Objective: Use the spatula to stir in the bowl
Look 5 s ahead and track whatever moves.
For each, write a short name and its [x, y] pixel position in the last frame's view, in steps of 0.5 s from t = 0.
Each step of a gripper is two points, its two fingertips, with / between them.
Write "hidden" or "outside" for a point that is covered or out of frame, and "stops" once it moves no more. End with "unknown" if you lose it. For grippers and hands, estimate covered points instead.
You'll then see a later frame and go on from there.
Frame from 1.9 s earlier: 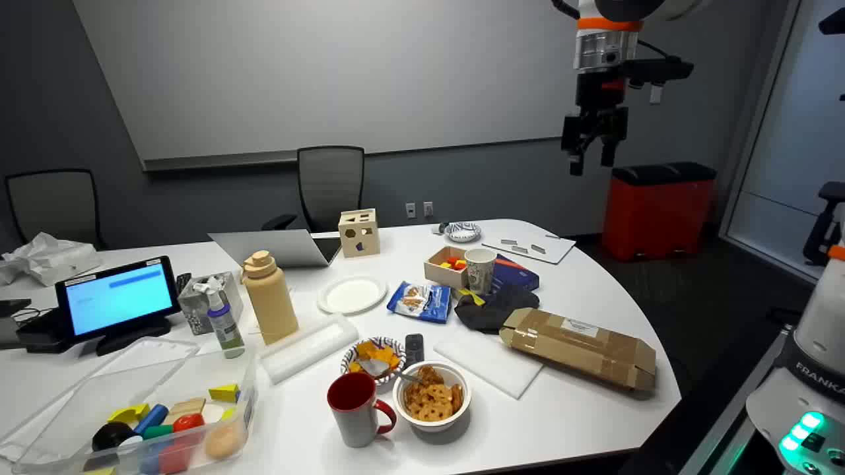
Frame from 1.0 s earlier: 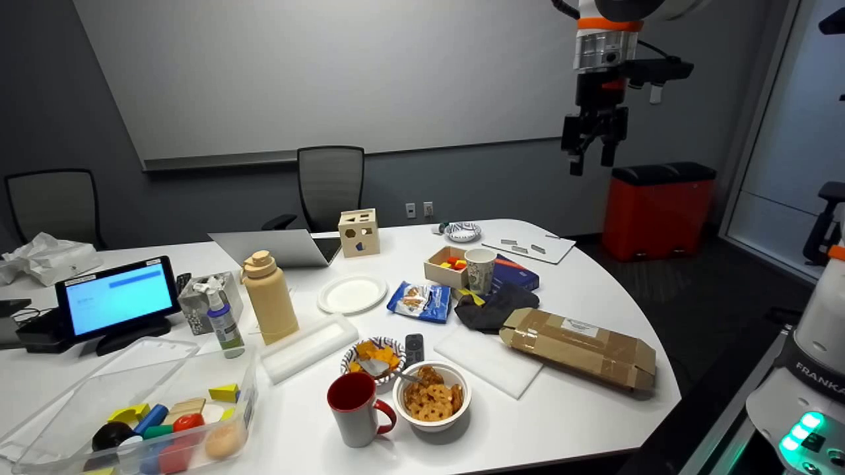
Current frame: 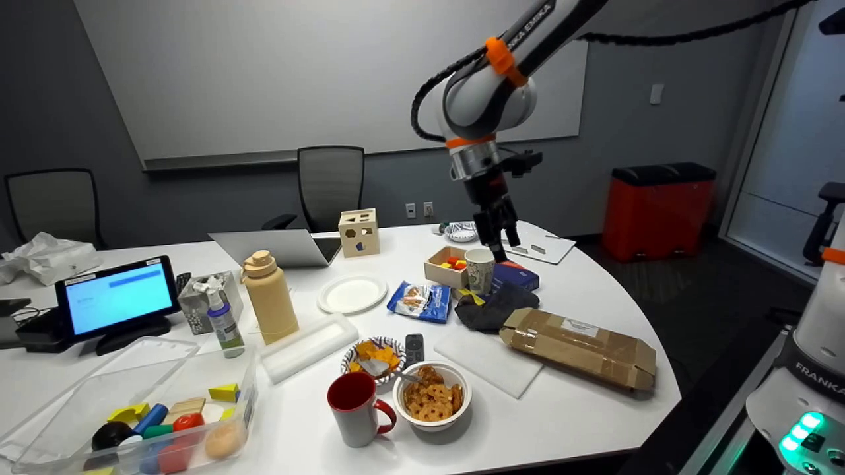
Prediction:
gripper: [517, 245]/[505, 260] [476, 280]/[472, 303] [451, 301]/[448, 324] [436, 327]/[436, 345] [434, 328]/[434, 345] [435, 333]/[430, 361] [446, 338]/[435, 380] [457, 329]/[444, 371] [451, 334]/[441, 376] [438, 344]/[429, 387] [430, 345]/[424, 388]

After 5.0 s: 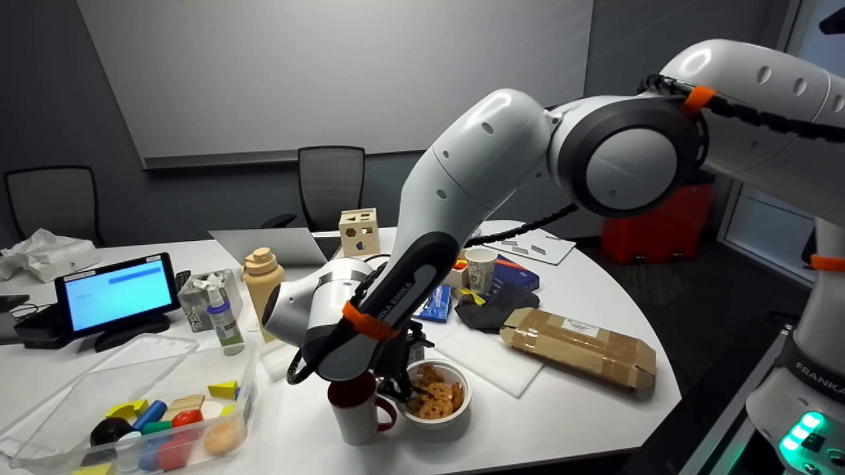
metal spatula: [389, 372] [389, 372] [389, 372] [384, 368] [380, 349] [383, 349] [388, 357] [376, 361] [362, 364] [367, 368] [384, 365]
patterned bowl of orange chips: [374, 362] hidden hidden hidden [364, 363] [361, 363] [356, 364] [348, 370] [341, 377] [342, 377] [357, 373]
gripper: [430, 345]/[424, 388] [424, 358]/[421, 380] [418, 368]/[418, 370] [417, 366]/[416, 368] [423, 342]/[423, 343] [443, 333]/[443, 334] [443, 336]/[443, 337] [420, 346]/[420, 348] [410, 349]/[409, 351] [409, 355]/[409, 356] [426, 349]/[426, 350]

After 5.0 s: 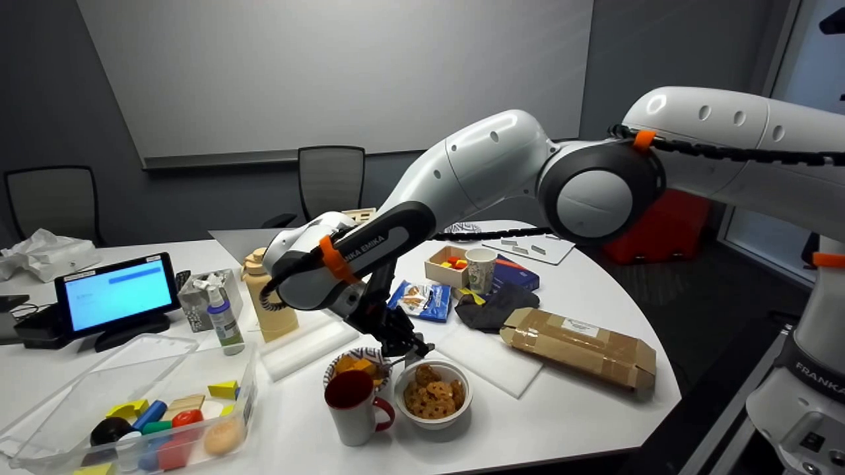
metal spatula: [384, 365] [393, 358] [398, 350] [389, 351] [393, 353] [407, 351] [399, 349] [386, 350] [397, 354] [399, 350] [400, 347]
patterned bowl of orange chips: [357, 373] [364, 369] [368, 365] [369, 365] [375, 365] [382, 363] [384, 362] [374, 362] [375, 362] [381, 359] [387, 357]
gripper: [426, 349]/[426, 350] [441, 337]/[441, 338] [444, 330]/[444, 331] [424, 335]/[424, 337] [430, 346]/[430, 347] [452, 336]/[451, 337] [442, 335]/[441, 336] [424, 342]/[424, 344] [437, 346]/[437, 347] [452, 339]/[452, 340] [463, 327]/[462, 329]

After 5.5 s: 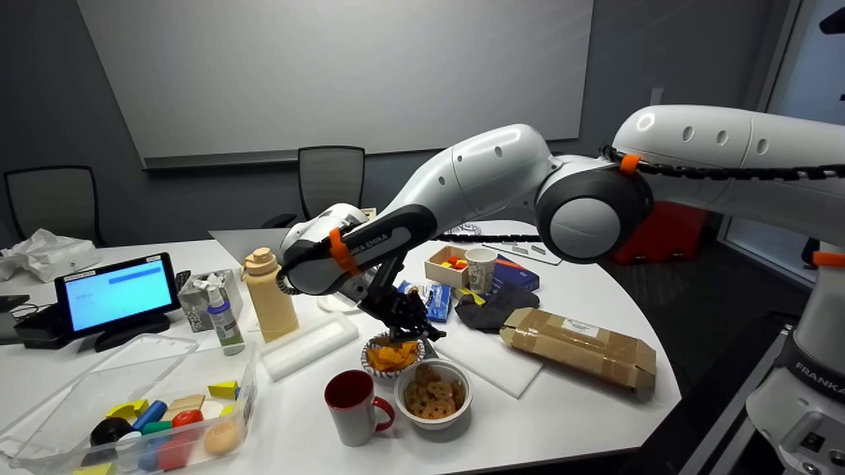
gripper: [439, 334]/[438, 336] [435, 340]/[435, 341] [446, 343]/[445, 344] [447, 340]/[447, 341] [445, 336]/[444, 337] [447, 330]/[446, 331] [448, 320]/[448, 321] [442, 318]/[442, 320] [429, 334]/[429, 336] [420, 349]/[420, 351] [418, 356]/[417, 357]

